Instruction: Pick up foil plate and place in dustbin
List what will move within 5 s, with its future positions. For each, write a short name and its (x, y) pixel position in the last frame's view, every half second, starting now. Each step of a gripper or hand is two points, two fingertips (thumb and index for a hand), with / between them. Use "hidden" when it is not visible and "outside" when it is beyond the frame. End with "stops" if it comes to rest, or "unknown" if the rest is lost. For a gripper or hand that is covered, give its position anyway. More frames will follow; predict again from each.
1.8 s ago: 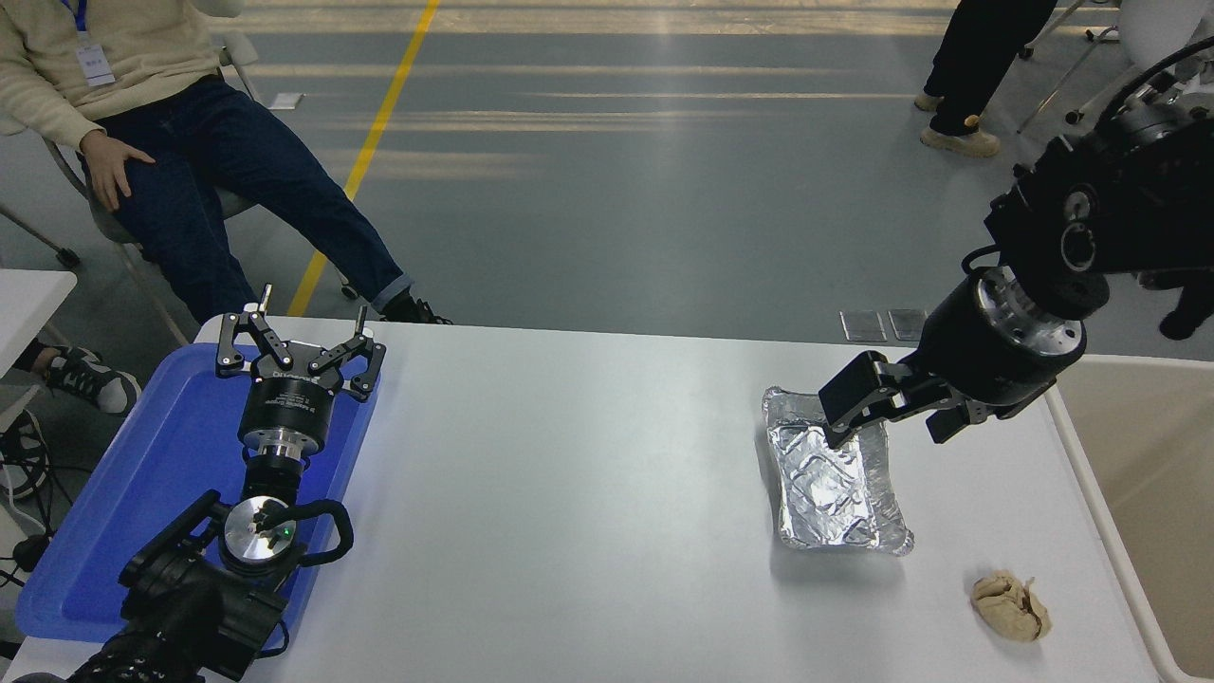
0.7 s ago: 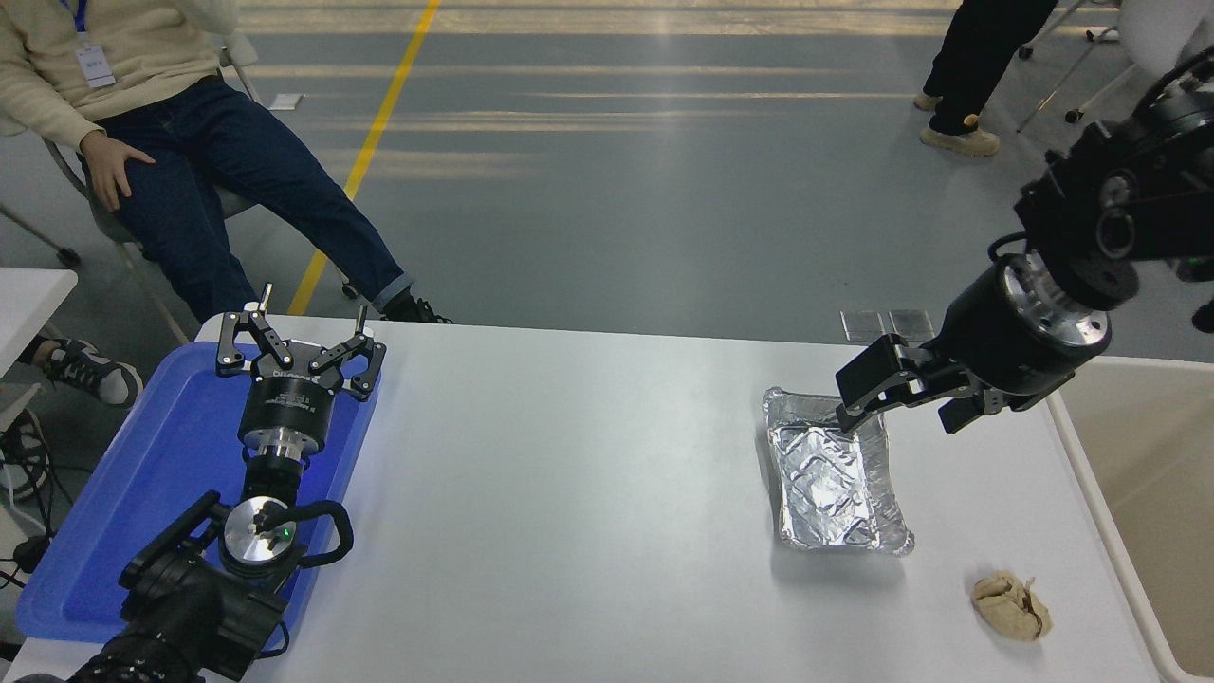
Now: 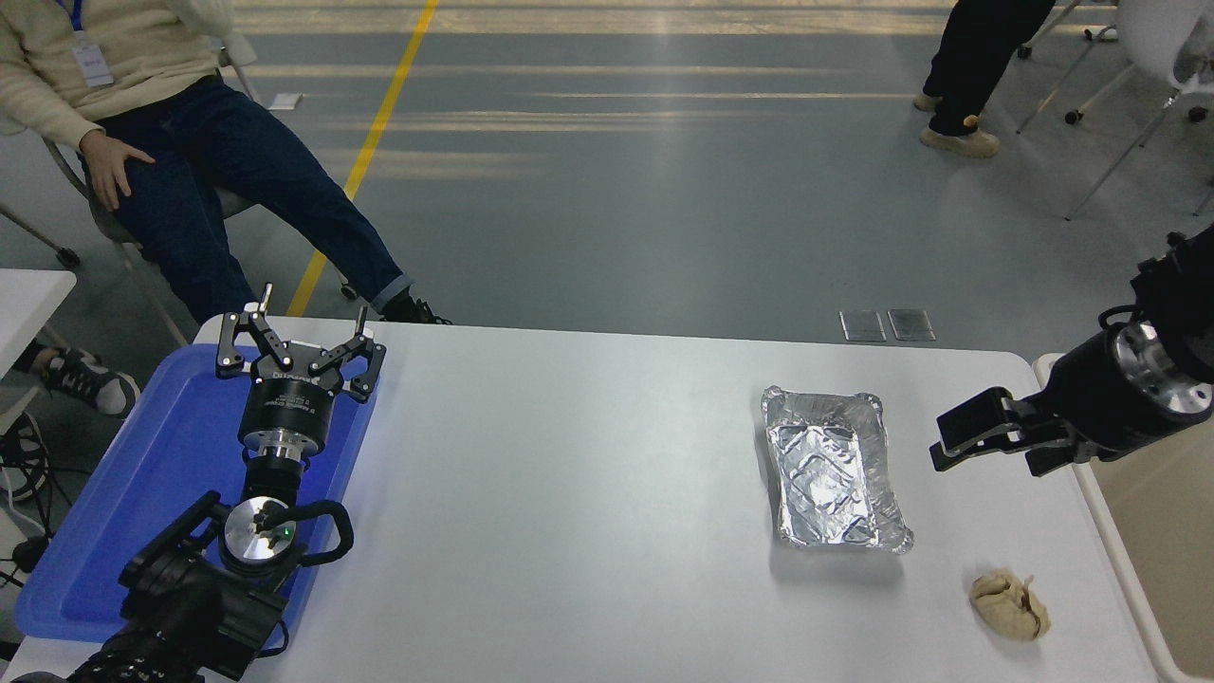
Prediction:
aluminium foil tray: (833, 472) (833, 472) (833, 472) (833, 472) (833, 472) (833, 472) (843, 472) (849, 470) (852, 455) (880, 429) (921, 390)
robot's right gripper: (945, 462)/(1034, 469) (987, 510)/(1075, 513) (969, 509)/(1051, 511) (913, 471)/(986, 474) (873, 449)/(941, 455) (859, 461)/(920, 467) (882, 475)/(900, 477) (893, 484)/(893, 484) (895, 465)/(895, 465) (921, 440)/(921, 440) (971, 396)/(971, 396)

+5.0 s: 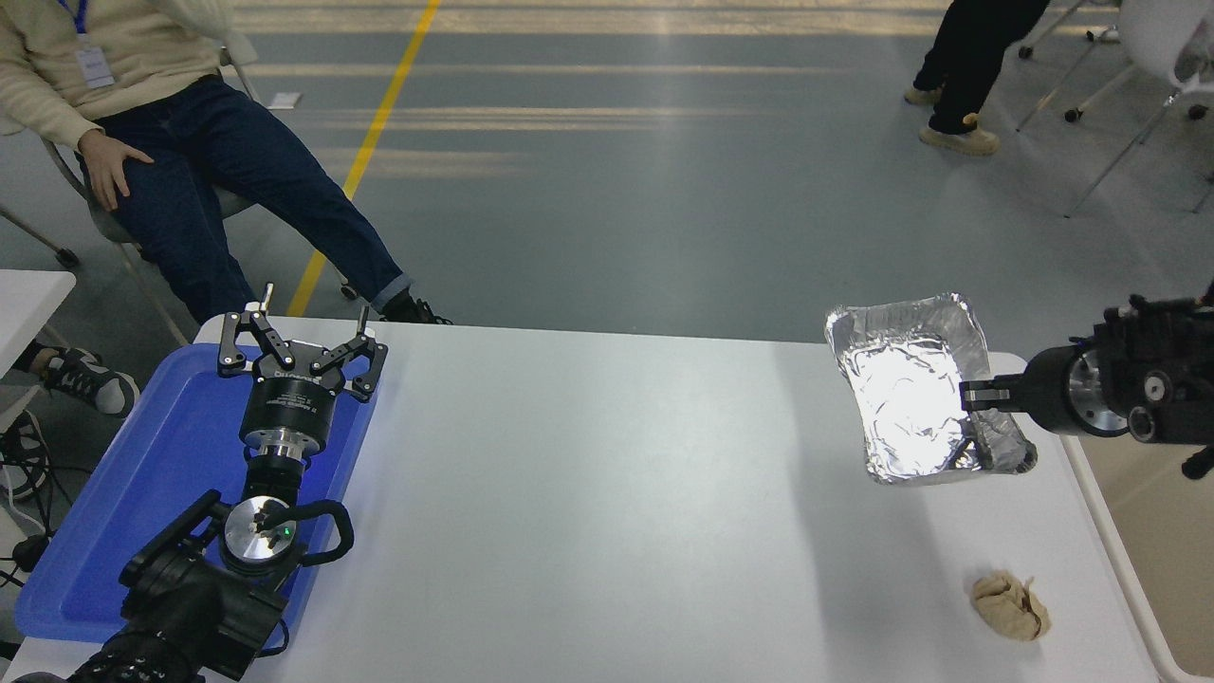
aluminium foil tray: (922, 389) (935, 344) (926, 327) (940, 332) (1020, 352) (1112, 378) (1186, 393) (1211, 404) (1208, 450) (1198, 471) (1186, 523)
human hand (seated person's right hand) on the left: (152, 159)/(127, 195) (155, 159)/(131, 194) (156, 159)/(131, 195) (156, 159)/(129, 195) (156, 158)/(133, 192) (155, 152)/(141, 182) (151, 149)/(143, 177) (151, 149)/(143, 178) (153, 142)/(150, 166) outside outside
robot's right gripper: (971, 394)/(971, 394) (995, 342)/(995, 342) (990, 324)/(990, 324) (1001, 333)/(1001, 333) (1090, 359)/(1090, 359) (1188, 376)/(1188, 376) outside outside outside outside outside

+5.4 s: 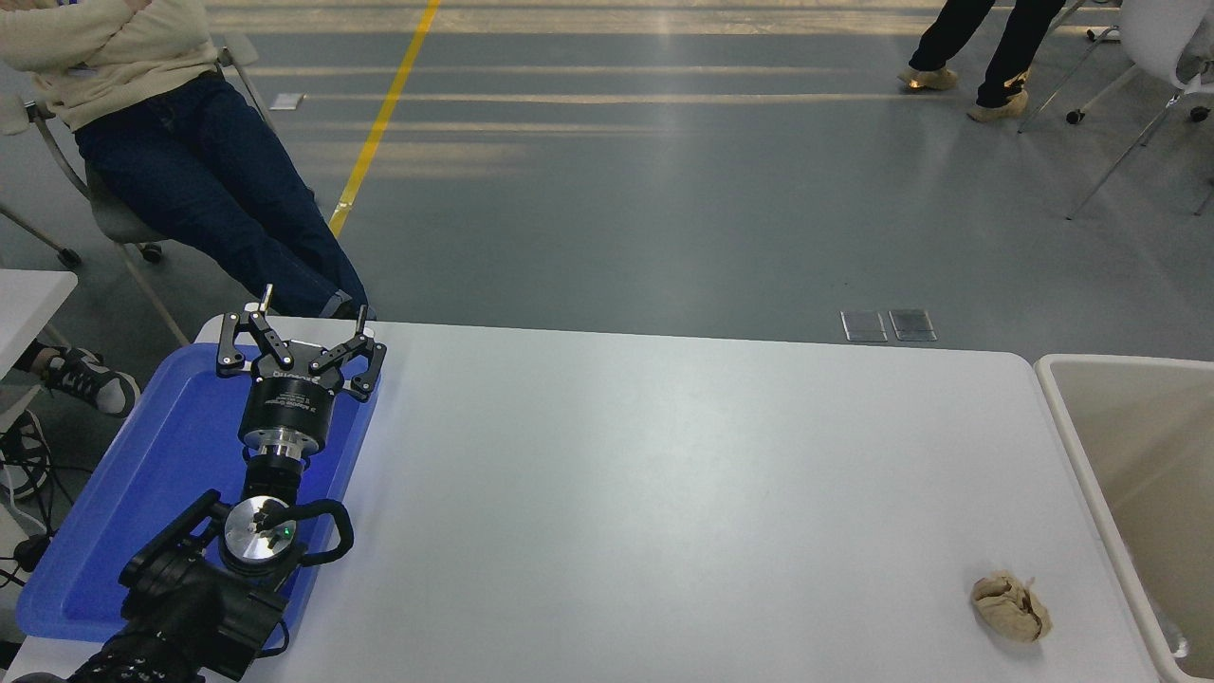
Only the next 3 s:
robot's right gripper: outside (1204, 415)/outside (1104, 352)/(1197, 355) (1011, 351)/(1097, 353) (929, 369)/(1018, 370) (840, 381)/(928, 390) (786, 420)/(876, 414)

